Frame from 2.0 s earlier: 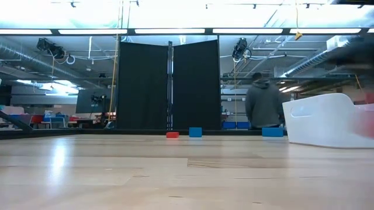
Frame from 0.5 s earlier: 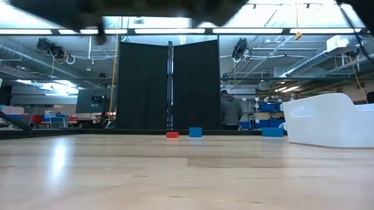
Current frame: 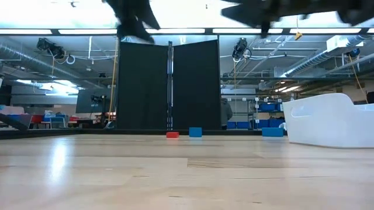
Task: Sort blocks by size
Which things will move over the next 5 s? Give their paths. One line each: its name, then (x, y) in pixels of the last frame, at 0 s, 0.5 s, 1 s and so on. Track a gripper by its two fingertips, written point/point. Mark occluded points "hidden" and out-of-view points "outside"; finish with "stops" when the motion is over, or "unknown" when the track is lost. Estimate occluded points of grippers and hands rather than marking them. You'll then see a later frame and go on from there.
red block: (172, 135) (172, 135) (172, 135) (173, 135) (178, 130) (231, 94) (298, 82) hidden hidden hidden hidden
robot's left gripper: (154, 43)/(160, 32) (157, 118)/(169, 114) (165, 130)/(182, 129) (167, 138)/(183, 138) (174, 139)/(180, 139) (233, 93)/(240, 89) (301, 80)/(309, 71) (303, 81)/(324, 60) (224, 97)/(234, 92) (191, 116)/(203, 114) (198, 88)/(209, 83)
robot's right gripper: outside/(219, 11) outside/(254, 2) outside outside outside outside outside outside outside outside (263, 14)/(270, 19)

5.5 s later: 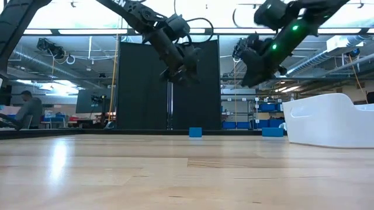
small blue block: (195, 132) (195, 132) (195, 132) (195, 132) (195, 132) (195, 132) (195, 132) (195, 127) (195, 98) (113, 47) (30, 7)
long blue block: (272, 132) (271, 132) (270, 132) (275, 117) (288, 78) (334, 85) hidden hidden hidden hidden hidden
robot's left gripper: (191, 90)/(201, 86) (187, 101)/(197, 97) (188, 101)/(198, 97) (189, 100)/(199, 95) (189, 104)/(200, 100) (192, 121)/(204, 118) (189, 126)/(199, 126) (193, 138)/(202, 138) (190, 125)/(195, 125) (155, 42)/(156, 36) outside
robot's right gripper: (241, 84)/(248, 85) (259, 119)/(270, 118) (266, 137)/(275, 134) (261, 130)/(265, 129) (281, 82)/(284, 85) (329, 90)/(333, 91) (327, 82)/(330, 89) (319, 76)/(322, 86) (312, 72)/(316, 83) (290, 55)/(292, 69) (273, 48)/(275, 61)

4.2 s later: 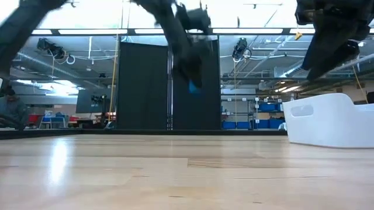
small blue block: (195, 87) (58, 20) hidden hidden hidden hidden hidden hidden hidden hidden hidden
robot's left gripper: (196, 94)/(200, 92) (86, 26)/(82, 12) outside (56, 15)/outside (138, 44)/(138, 43) (113, 49)/(113, 48) (102, 64)/(102, 64) (110, 61)/(110, 61) (105, 42)/(105, 42) (103, 57)/(103, 57) (102, 76)/(102, 76)
robot's right gripper: (306, 69)/(311, 80) (280, 47)/(280, 61) (272, 47)/(275, 61) (267, 25)/(261, 36) (265, 39)/(265, 39) (305, 55)/(305, 55) (313, 61)/(313, 61) (313, 60)/(313, 60) (311, 45)/(311, 45) (306, 55)/(306, 55) (303, 67)/(303, 67)

